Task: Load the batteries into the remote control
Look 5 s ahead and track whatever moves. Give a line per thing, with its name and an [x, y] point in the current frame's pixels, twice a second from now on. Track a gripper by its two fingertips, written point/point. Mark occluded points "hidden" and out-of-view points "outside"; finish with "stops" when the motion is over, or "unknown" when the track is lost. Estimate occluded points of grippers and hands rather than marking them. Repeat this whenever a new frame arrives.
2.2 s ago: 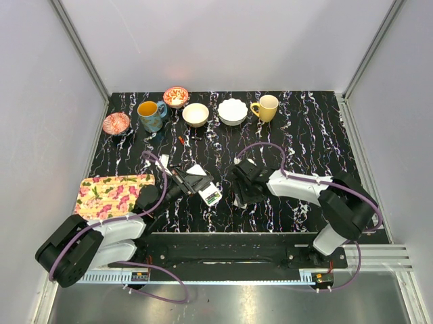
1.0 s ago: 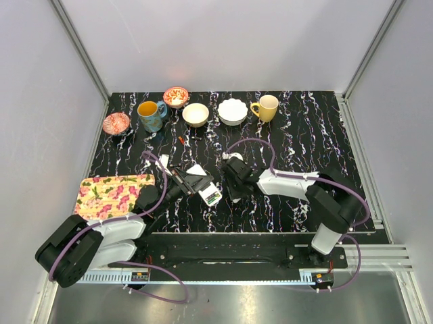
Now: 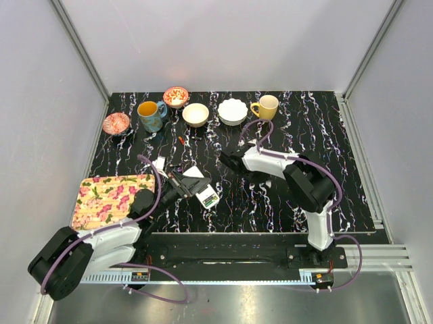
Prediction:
white battery cover: [265, 184] [265, 184] [265, 184] [263, 178] [267, 175] [271, 172] [280, 173] [280, 173] [280, 173] [274, 175] [267, 178]
robot's right gripper: [269, 180]/[271, 180] [253, 183]/[268, 179] [272, 184]/[272, 184] [267, 185]/[267, 185] [255, 176]/[255, 176] [242, 165]/[251, 165] [251, 164]/[272, 163] [291, 172]/[292, 172] [292, 172]/[292, 172] [280, 172]/[280, 172] [277, 177]/[277, 177]

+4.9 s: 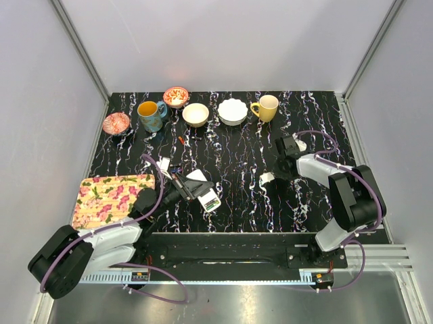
white battery cover: [267, 178] [265, 178] [250, 176] [245, 170] hidden [250, 159] [250, 159] [250, 159] [250, 160] [250, 161] [252, 164]
robot's right gripper: [276, 176]/[276, 176] [273, 178]/[273, 178] [256, 182]/[256, 182] [243, 176]/[243, 176] [240, 161]/[240, 161] [237, 156]/[252, 157] [246, 161]/[262, 156] [245, 163]/[261, 158] [245, 161]/[259, 155] [245, 161]/[255, 157] [245, 167]/[260, 166]

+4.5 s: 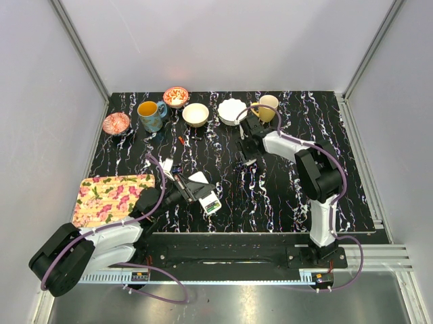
robot's right gripper: [245, 161]/[255, 157] [245, 167]/[259, 166] [246, 170]/[261, 167] [248, 172]/[261, 168] [247, 172]/[260, 168] [248, 172]/[257, 169] [243, 173]/[258, 169] [241, 172]/[258, 169] [241, 169]/[257, 168] [243, 168]/[255, 168] [246, 170]/[257, 170]

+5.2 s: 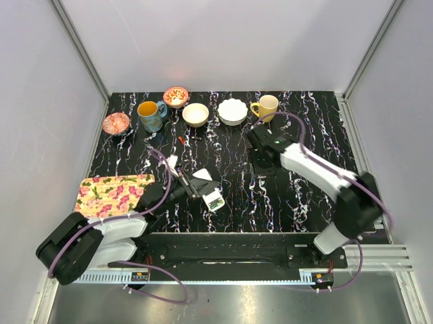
white remote control: [208, 190] [220, 177] [223, 176] [223, 177] [223, 177] [223, 177] [223, 177] stops
robot's left gripper: [217, 184]/[218, 183] [229, 172]/[230, 170] [231, 171]/[232, 169] [231, 172]/[231, 170] [231, 172]/[232, 170] stops
robot's right gripper: [254, 178]/[266, 176] [240, 196]/[251, 190] [231, 192]/[242, 186] [230, 194]/[241, 187] [230, 195]/[241, 188] [229, 196]/[240, 189] [231, 196]/[242, 190] [233, 196]/[241, 191] [236, 195]/[241, 192] stops

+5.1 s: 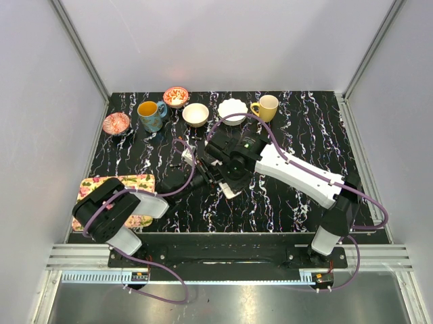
robot's right gripper: [235, 193]/[238, 191] [233, 191]/[236, 189] [231, 185]/[234, 183] [242, 178]/[262, 176] [232, 186]/[247, 189] [227, 189]/[239, 192] [225, 193]/[232, 194] [225, 191]/[230, 192] [226, 192]/[229, 193] [225, 194]/[228, 195] [225, 196]/[228, 197]

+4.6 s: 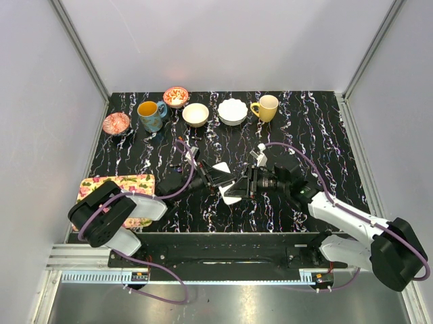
robot's left gripper: [236, 178]/[236, 176] [238, 179]/[238, 177] [241, 180]/[241, 179] [243, 182]/[244, 180] [244, 181]/[244, 179] [245, 181]/[245, 179] [243, 178]/[243, 176] [241, 173]/[241, 172] stops

